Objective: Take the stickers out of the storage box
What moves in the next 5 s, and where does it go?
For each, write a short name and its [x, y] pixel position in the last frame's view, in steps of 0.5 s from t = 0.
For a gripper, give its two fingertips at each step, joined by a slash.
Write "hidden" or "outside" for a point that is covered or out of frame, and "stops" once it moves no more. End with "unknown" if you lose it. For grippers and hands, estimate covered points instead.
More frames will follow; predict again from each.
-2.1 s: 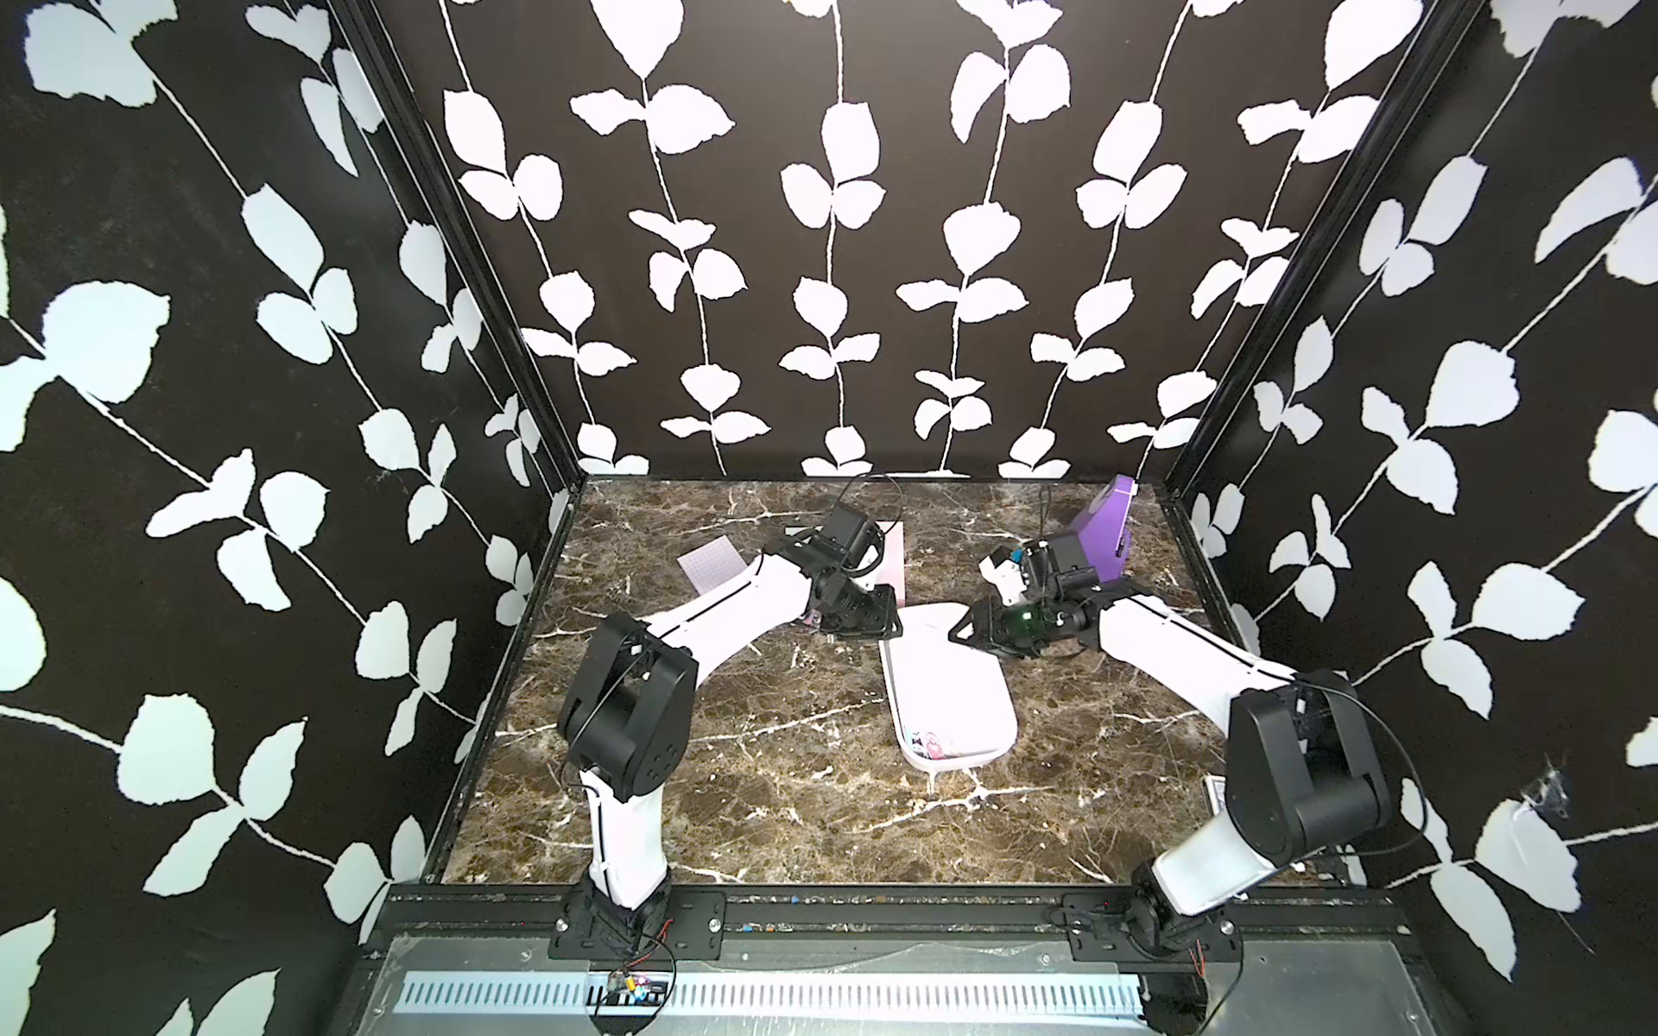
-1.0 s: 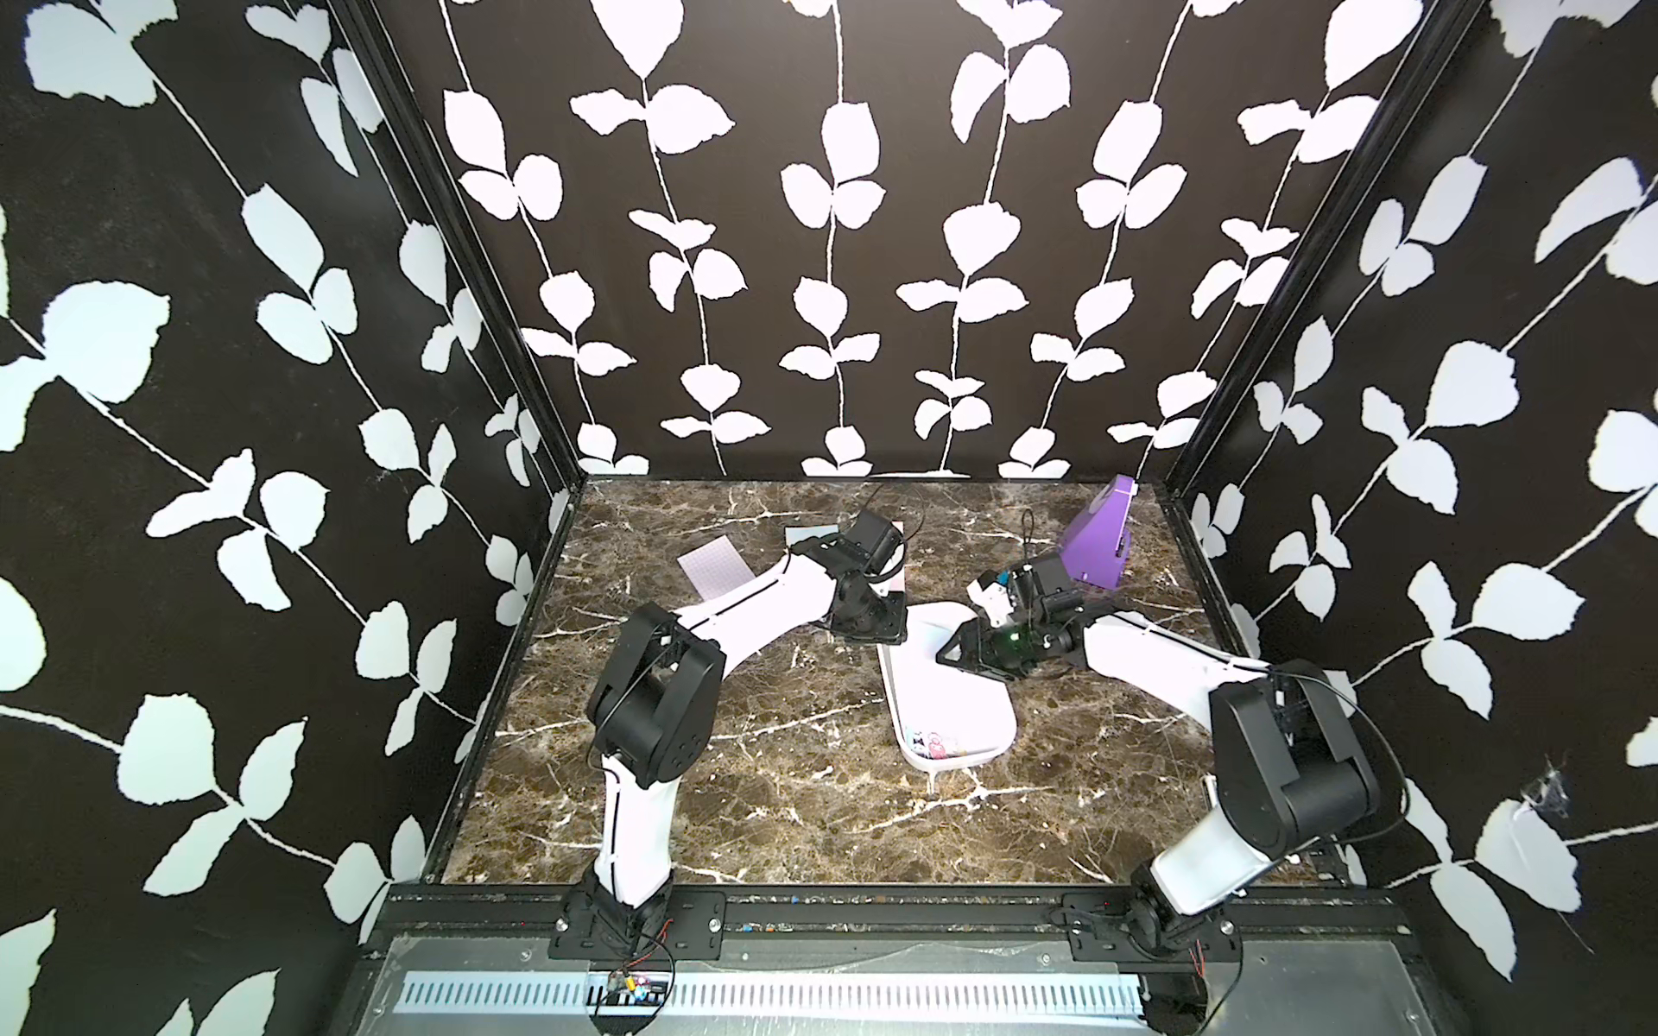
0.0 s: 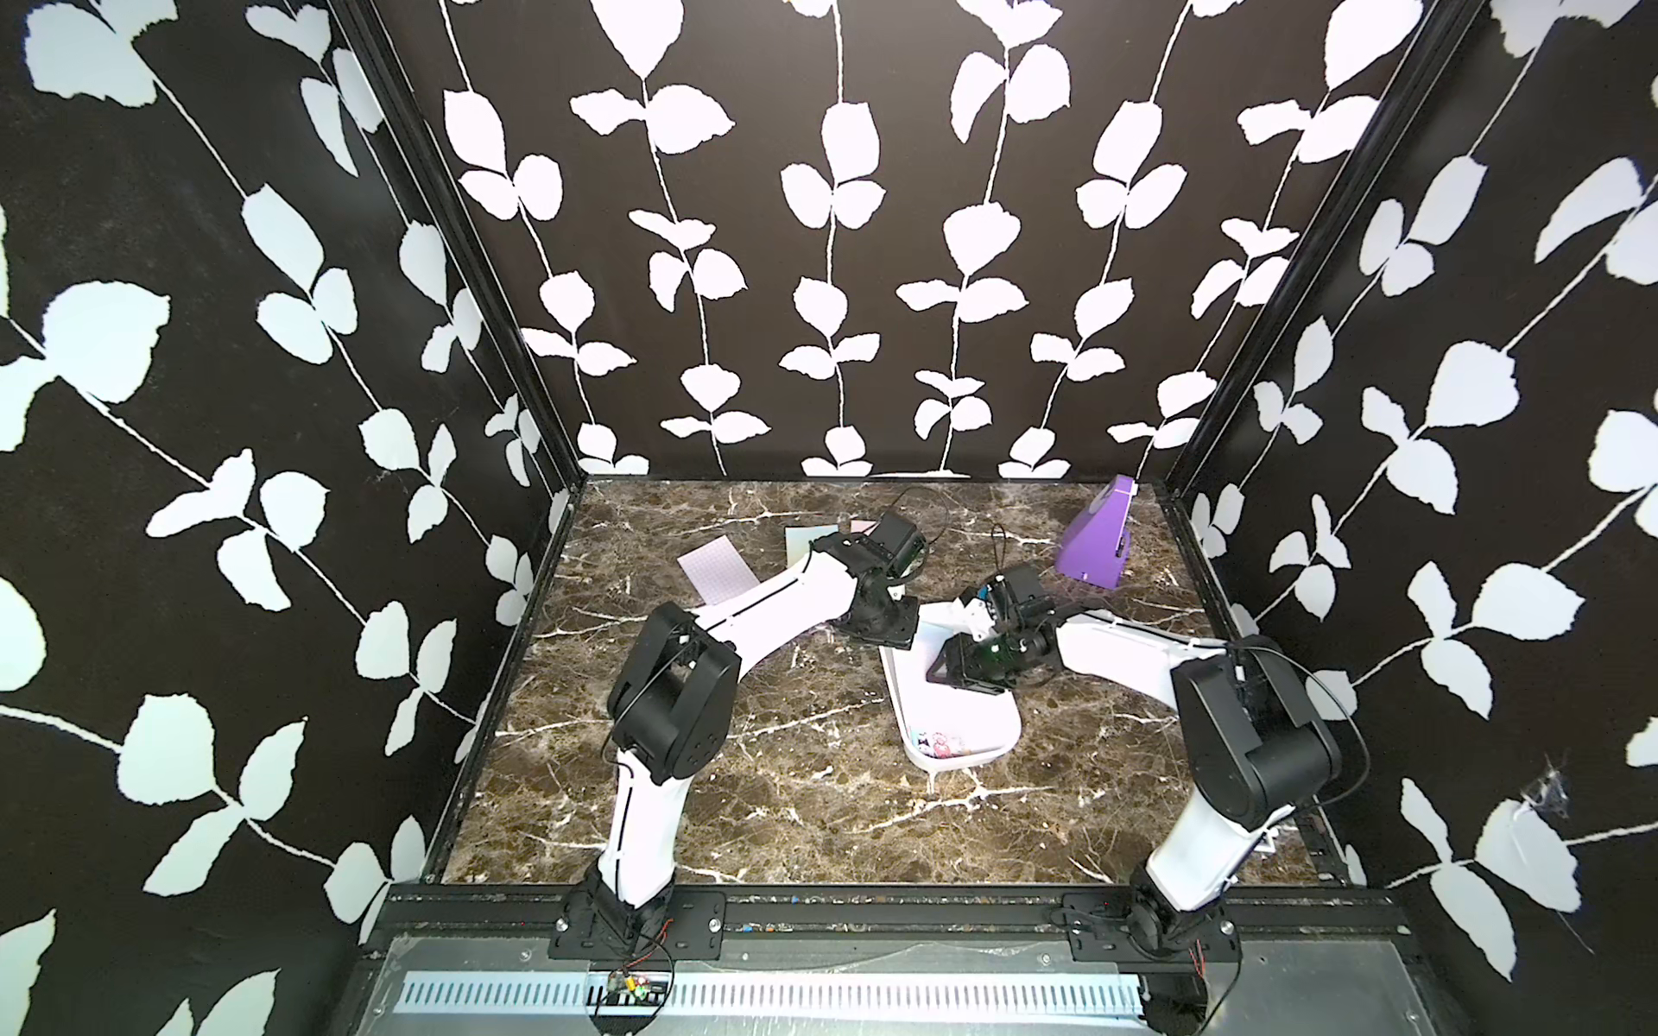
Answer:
robot's left gripper: [880, 637]/[907, 641] [880, 638]/[907, 642] [894, 631]/[922, 636] [886, 641]/[915, 646] [891, 624]/[920, 631] [875, 638]/[907, 645] [875, 656]/[906, 662] [870, 658]/[901, 661] [872, 644]/[902, 644] [875, 592]/[903, 590] [881, 590]/[907, 588]

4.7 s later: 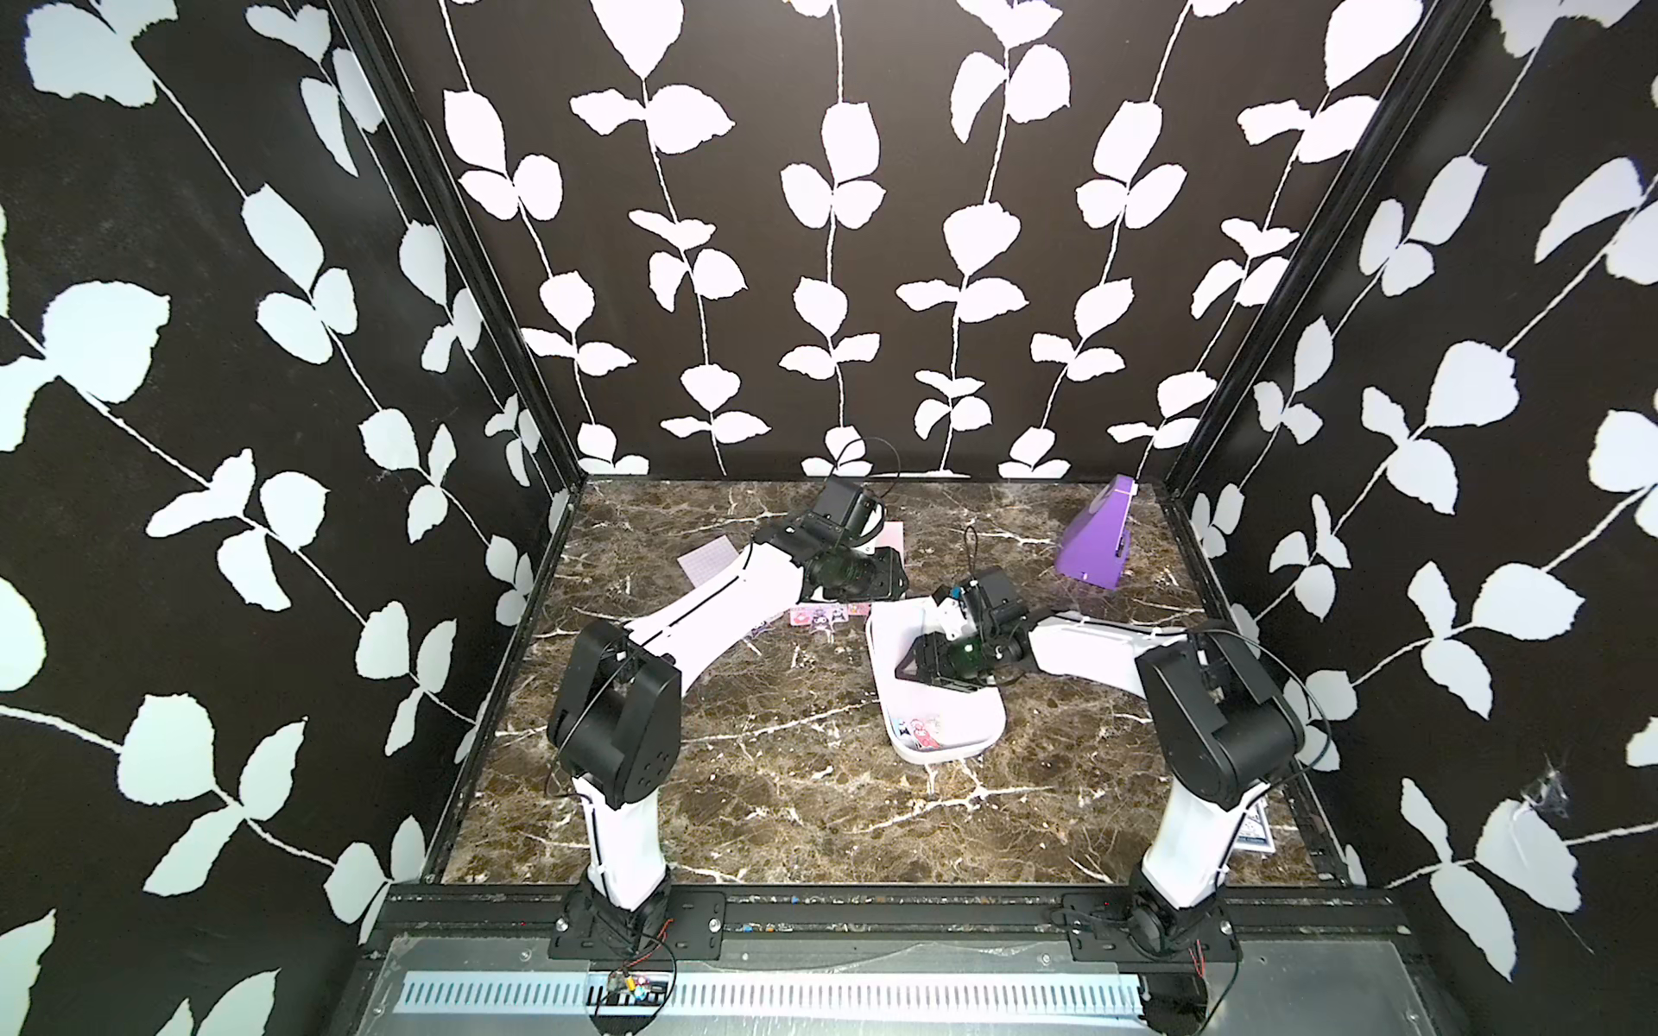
robot's right gripper: [896, 676]/[924, 682] [896, 676]/[924, 682] [896, 676]/[924, 682] [896, 676]/[924, 682] [896, 677]/[924, 682] [896, 677]/[924, 683] [895, 677]/[923, 682] [895, 677]/[923, 683] [895, 677]/[923, 683] [909, 683]/[939, 689] [952, 663]/[981, 672]

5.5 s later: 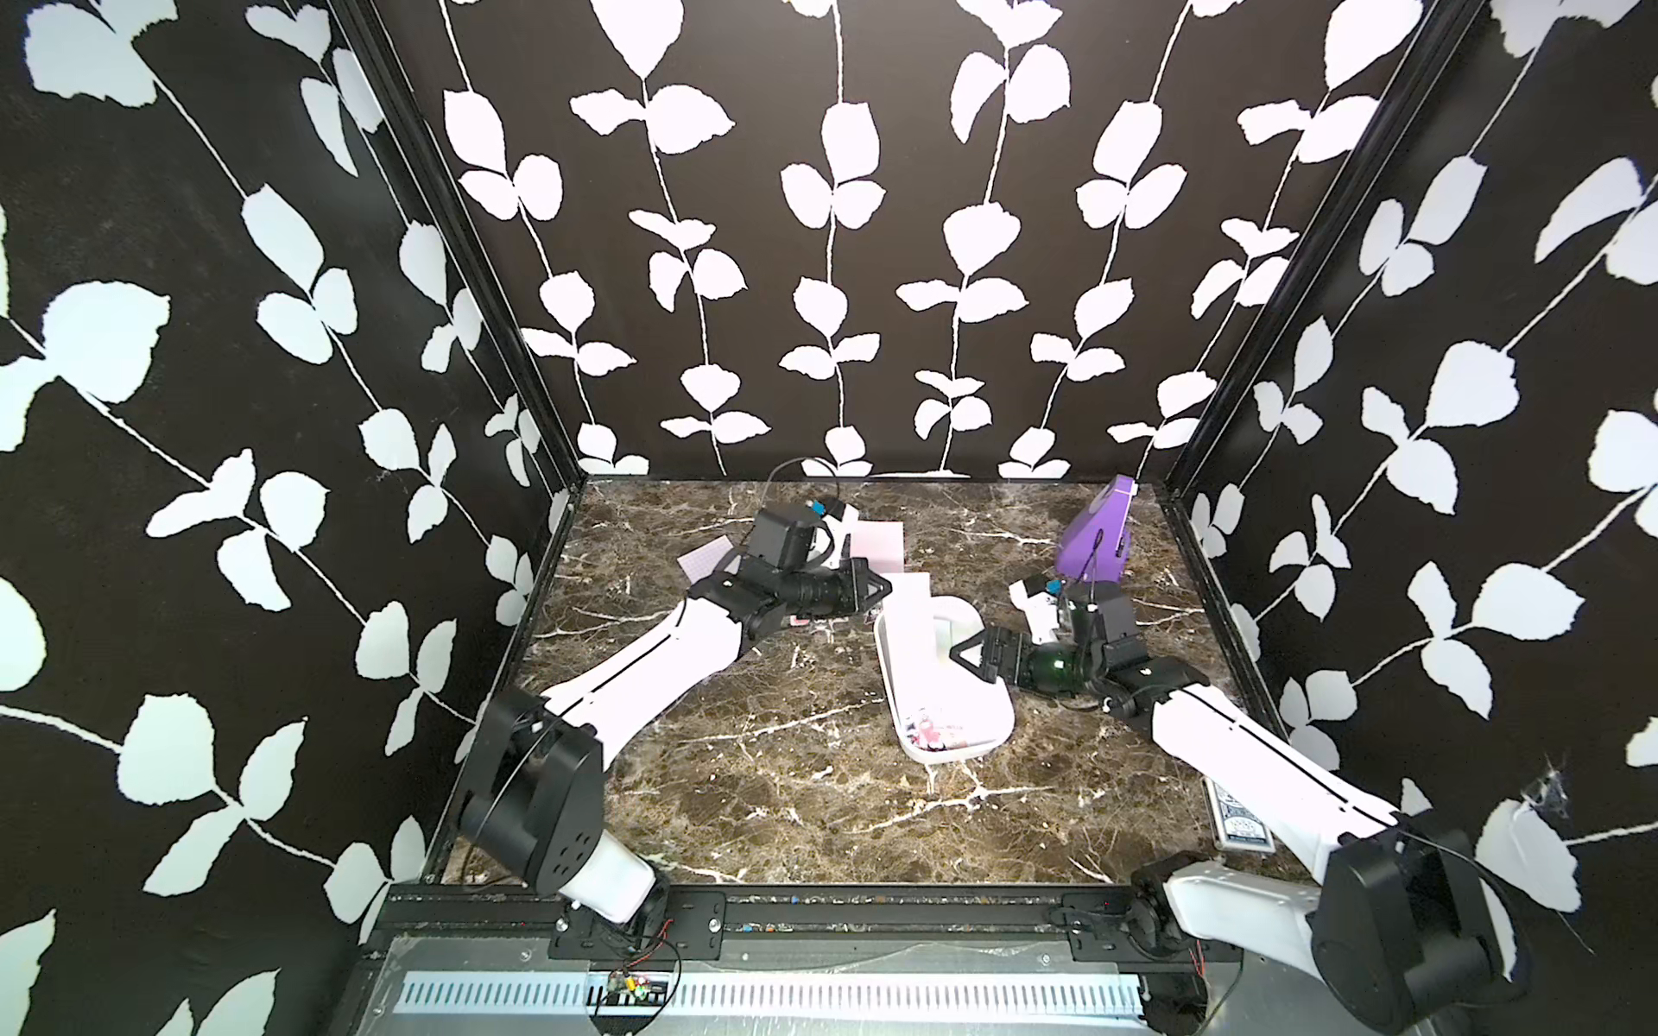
pink and blue sticker sheet: [915, 660] [925, 663] [904, 671] [948, 618] [992, 565] [1000, 576] [1009, 588] stops
robot's left gripper: [888, 589]/[888, 589] [897, 592]/[897, 592] [867, 609]/[870, 608] [842, 625]/[857, 619] [842, 640]/[857, 634] [843, 641]/[857, 635] [846, 641]/[861, 635] [844, 643]/[859, 636] [861, 640]/[880, 637] [882, 639]/[900, 638] [896, 647]/[915, 649]
robot's right gripper: [952, 653]/[992, 668] [919, 655]/[938, 668] [931, 677]/[932, 678] [982, 605]/[983, 606] [1005, 571]/[1006, 572] [1028, 551]/[1029, 552] [1023, 590]/[1030, 596] [1032, 593]/[1047, 603] [1011, 584]/[1030, 591] [946, 656]/[968, 659] [933, 675]/[960, 678]

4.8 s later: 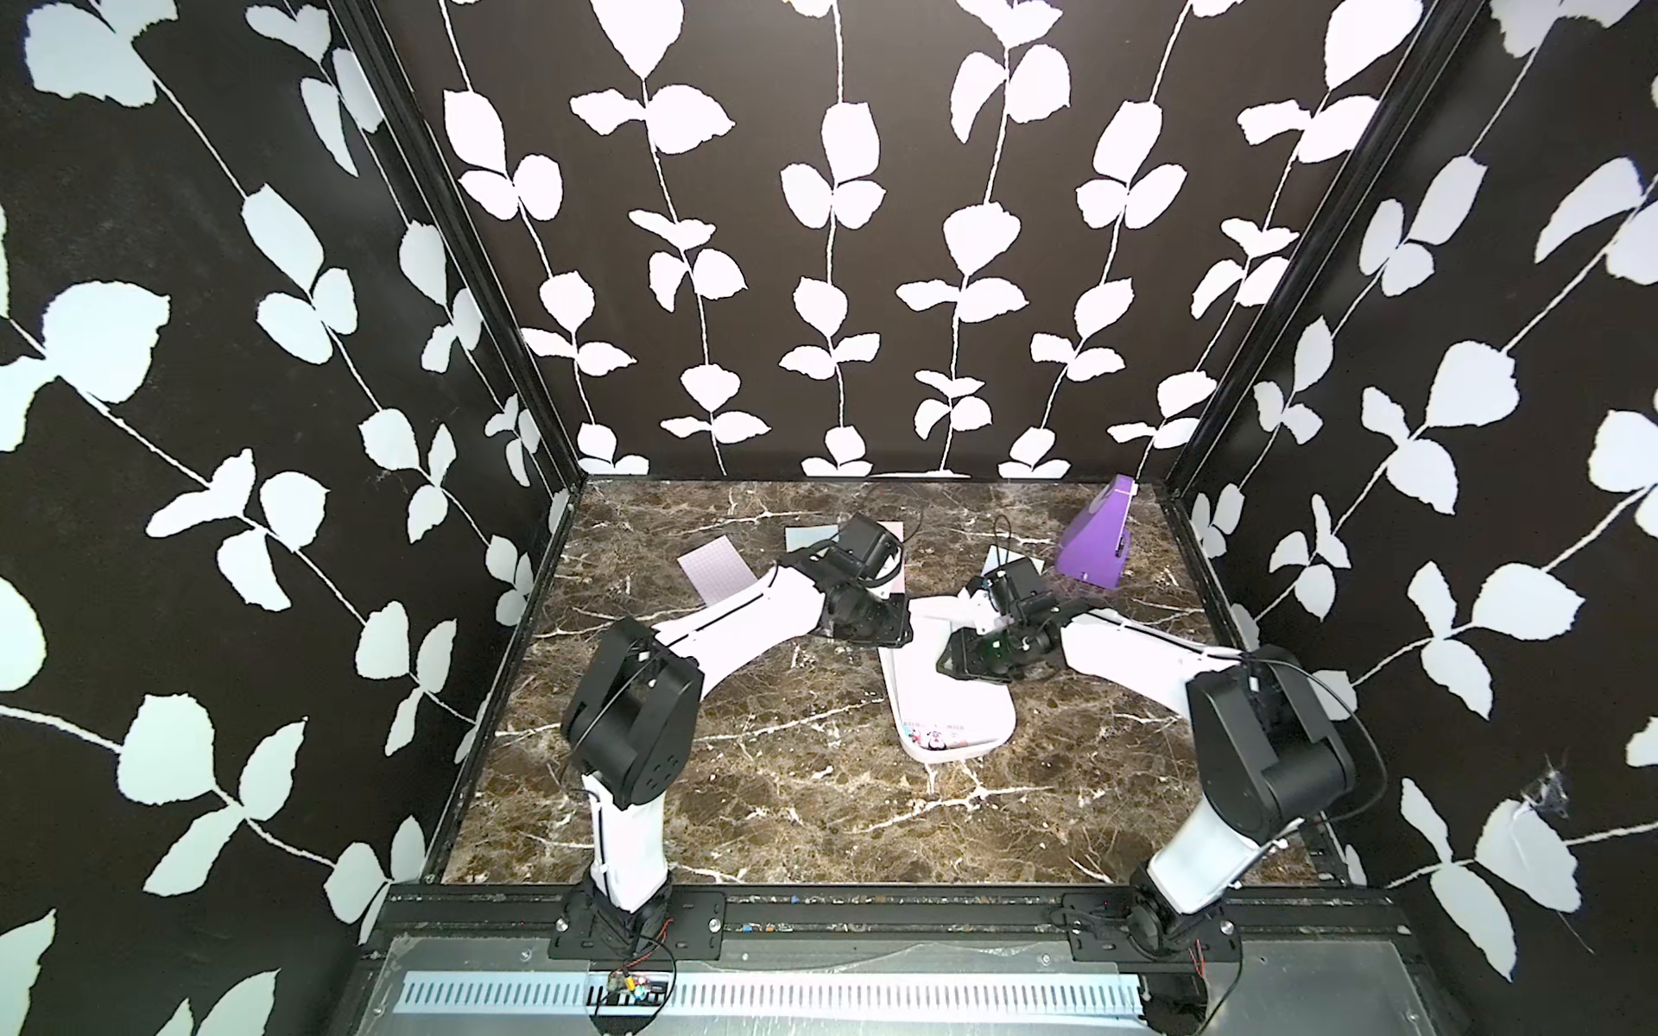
robot's left gripper: [894, 637]/[912, 638] [894, 648]/[913, 650] [893, 651]/[912, 653] [890, 651]/[909, 653] [878, 650]/[898, 652] [849, 624]/[869, 622] stops
robot's right gripper: [938, 668]/[962, 671] [933, 677]/[961, 678] [934, 681]/[974, 678] [908, 676]/[964, 677] [891, 664]/[942, 673] [876, 663]/[919, 674] stops

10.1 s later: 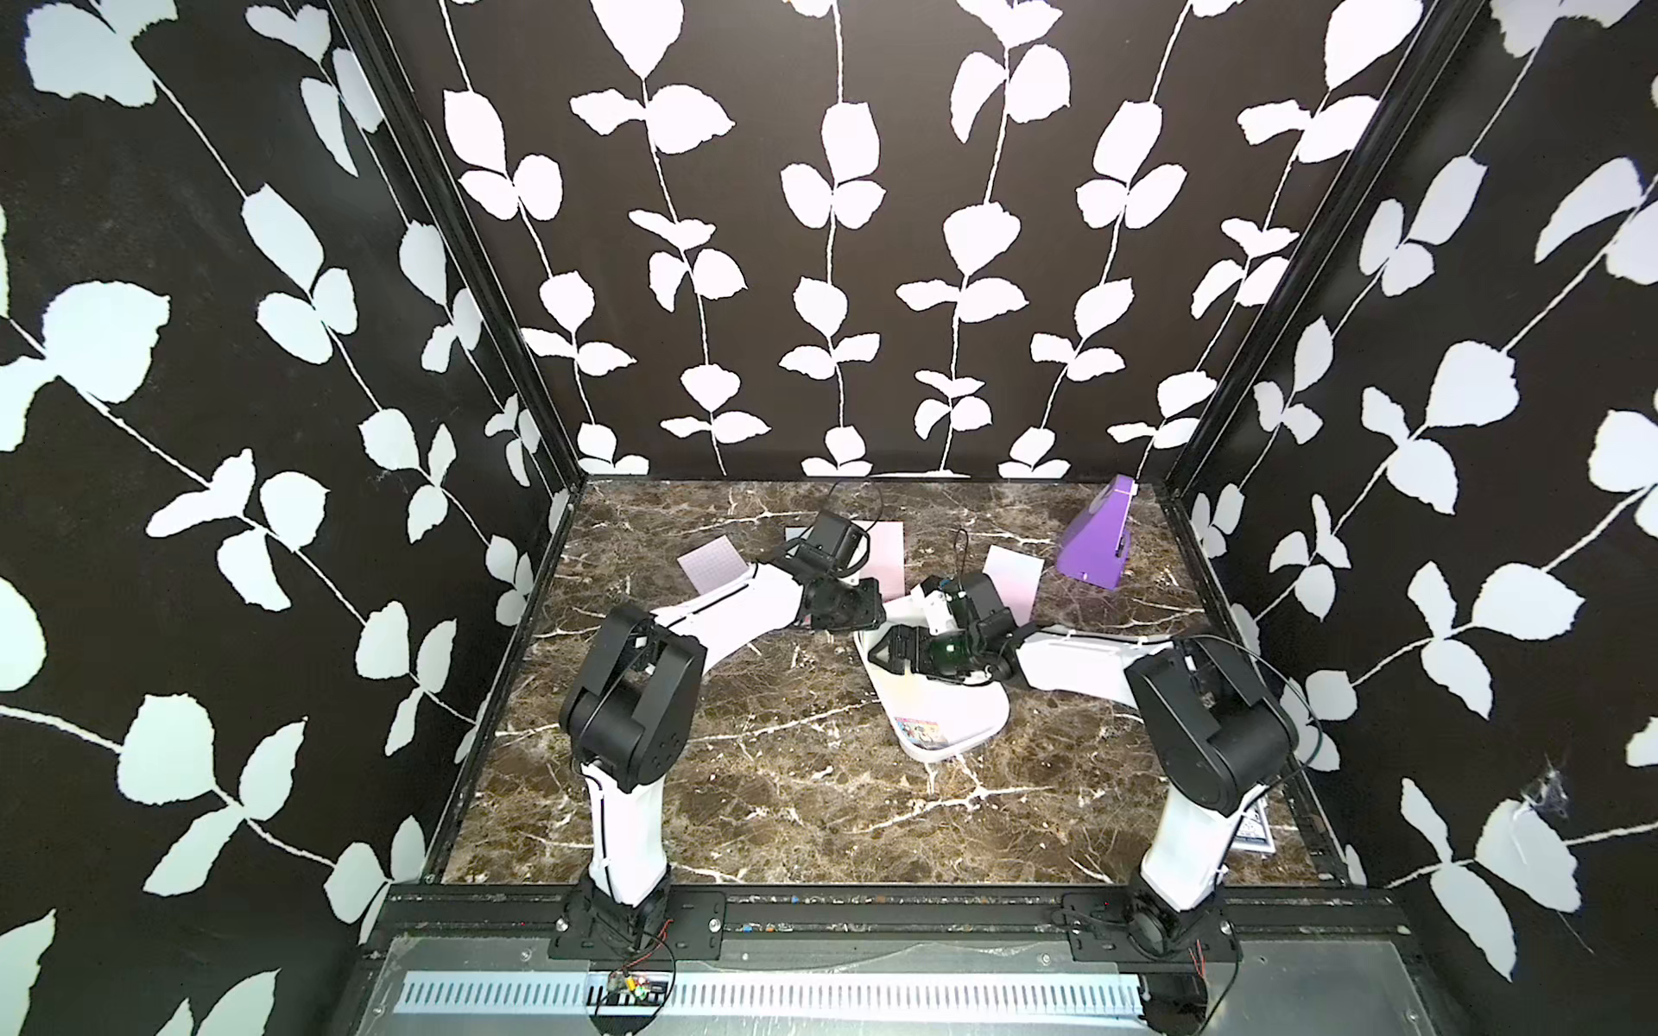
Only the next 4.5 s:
pale pink sticker sheet: [917, 679] [917, 679] [920, 679] [920, 666] [920, 649] [916, 636] [905, 632] [870, 673] [778, 681] [690, 655]
robot's left gripper: [864, 619]/[882, 617] [868, 626]/[869, 626] [872, 626]/[873, 626] [889, 606]/[889, 605] [884, 575]/[885, 575] [883, 567]/[883, 567] [869, 562]/[871, 559] [752, 594]/[771, 580] [726, 611]/[749, 598] [722, 615]/[746, 602]
robot's right gripper: [869, 659]/[910, 668] [869, 660]/[911, 668] [883, 672]/[929, 679] [921, 639]/[970, 646] [934, 647]/[966, 659] [927, 632]/[937, 638] [931, 629]/[931, 630] [891, 663]/[892, 664] [797, 678]/[798, 678] [703, 647]/[704, 647]

